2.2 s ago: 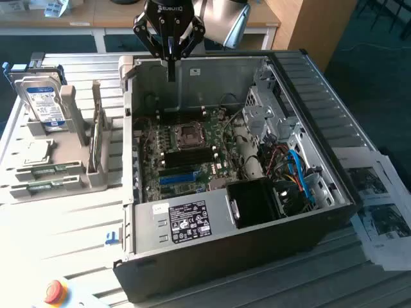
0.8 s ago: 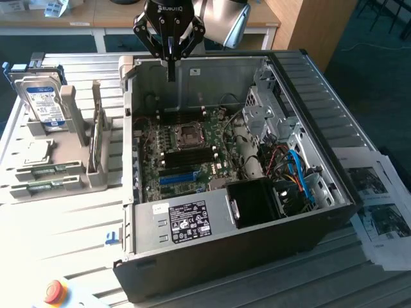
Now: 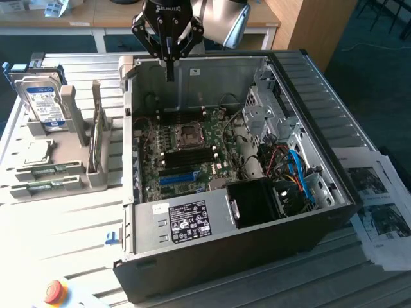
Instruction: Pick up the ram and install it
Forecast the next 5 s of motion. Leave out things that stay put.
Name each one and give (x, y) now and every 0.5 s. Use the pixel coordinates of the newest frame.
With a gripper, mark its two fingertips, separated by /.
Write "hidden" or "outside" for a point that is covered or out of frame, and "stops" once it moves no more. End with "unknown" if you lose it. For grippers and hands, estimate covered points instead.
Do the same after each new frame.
black Robotiq gripper: (169, 81)/(172, 81) (163, 81)/(167, 81) (157, 82)/(161, 82) (151, 83)/(155, 83) (141, 83)/(145, 83) (132, 84)/(136, 84) (123, 85)/(126, 85) (113, 86)/(117, 86) (103, 86)/(108, 86) (94, 87)/(99, 87) (85, 88)/(90, 88)

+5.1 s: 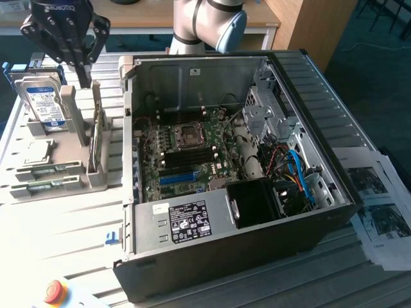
black Robotiq gripper: (83, 88)/(88, 88) (76, 88)/(81, 88) (69, 89)/(74, 89) (62, 89)/(66, 89) (53, 90)/(58, 90) (45, 91)/(50, 90) (38, 91)/(42, 90) (30, 92)/(34, 91) (27, 92)/(31, 91) (25, 92)/(30, 92) (23, 91)/(28, 91)

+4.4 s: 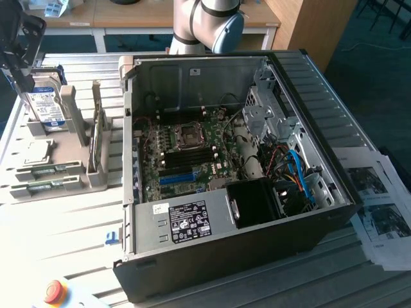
black Robotiq gripper: (26, 92)/(30, 92) (24, 91)/(28, 91) (21, 91)/(26, 91) (19, 90)/(24, 90) (17, 90)/(21, 90) (17, 87)/(22, 87) (18, 84)/(23, 83) (20, 80)/(24, 80) (21, 77)/(25, 76) stops

